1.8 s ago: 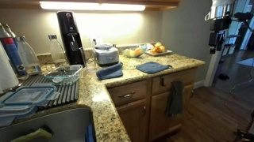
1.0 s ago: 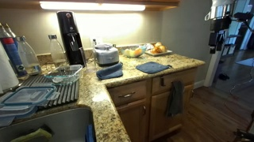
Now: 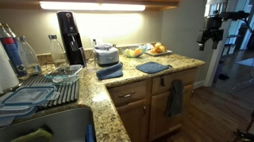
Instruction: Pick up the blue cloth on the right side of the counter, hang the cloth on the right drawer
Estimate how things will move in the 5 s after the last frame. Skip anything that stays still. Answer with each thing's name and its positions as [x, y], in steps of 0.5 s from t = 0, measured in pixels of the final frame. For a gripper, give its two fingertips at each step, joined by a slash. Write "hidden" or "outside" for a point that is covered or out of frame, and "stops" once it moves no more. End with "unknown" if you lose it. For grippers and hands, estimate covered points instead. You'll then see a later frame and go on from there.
gripper: [213, 49]/[202, 50] [212, 49]/[200, 51] [201, 51]/[187, 51] [184, 60]/[171, 58] [180, 61]/[167, 59] [177, 64]/[164, 62] [172, 66]/[160, 64] [169, 69]/[158, 66] [166, 70]/[159, 68] [163, 69]/[161, 68] [166, 65]/[165, 65]

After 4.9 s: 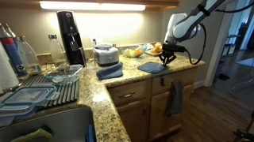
square blue pot holder cloth: [152, 67] [153, 67] [154, 67] [154, 67] [154, 67] [154, 67] [153, 67] [153, 67] [154, 67] [158, 65] [161, 64]
gripper: [165, 66]/[164, 66] [170, 58]/[168, 58] [173, 59]/[165, 58] [170, 64]/[158, 61] [170, 64]/[158, 62] [169, 68]/[159, 65] [166, 69]/[158, 66] [163, 67]/[160, 66] [163, 64]/[162, 64] [165, 57]/[164, 56] [167, 55]/[165, 54]

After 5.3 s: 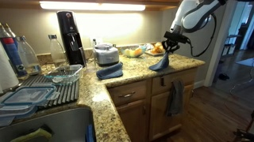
square blue pot holder cloth: [162, 64] [166, 68] [171, 73] [174, 76] [177, 82] [184, 91] [187, 94] [184, 94] [181, 94] [181, 96] [180, 96]
gripper: [167, 55]/[165, 54] [166, 54]/[165, 53] [168, 58]/[167, 58] [173, 66]/[171, 66] [173, 68]/[172, 68] [181, 80]/[180, 81] [182, 84]/[181, 84] [178, 84]/[178, 85] [178, 85]/[178, 85] stops

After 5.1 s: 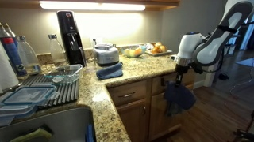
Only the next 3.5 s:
square blue pot holder cloth: [179, 95] [177, 97] [174, 99] [174, 101] [168, 102] [163, 103] stops
gripper: [176, 86]/[176, 87] [174, 88]/[174, 89] [171, 90]/[171, 91] [172, 93]/[172, 94] [171, 93]/[171, 95] [171, 91]/[171, 96] [174, 90]/[173, 96] [177, 83]/[175, 89]

